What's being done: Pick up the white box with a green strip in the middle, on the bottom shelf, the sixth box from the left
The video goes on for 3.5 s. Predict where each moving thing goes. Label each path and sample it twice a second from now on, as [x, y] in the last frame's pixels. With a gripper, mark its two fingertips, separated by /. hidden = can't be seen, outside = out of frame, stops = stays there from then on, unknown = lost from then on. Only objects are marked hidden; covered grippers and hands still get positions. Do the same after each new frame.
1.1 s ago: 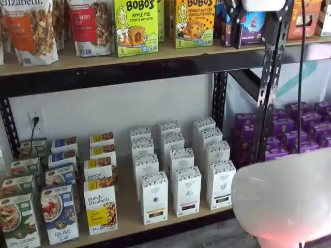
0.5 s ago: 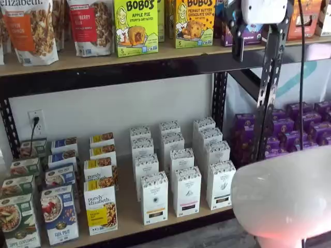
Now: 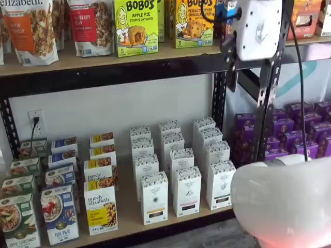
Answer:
robot gripper: [232, 91]/[264, 88] [227, 124]/[257, 120] [224, 155]/[252, 150] [224, 174]/[249, 169] [222, 182]/[245, 177] [221, 183]/[243, 178] [220, 185]/[242, 180] [219, 187]/[241, 182]

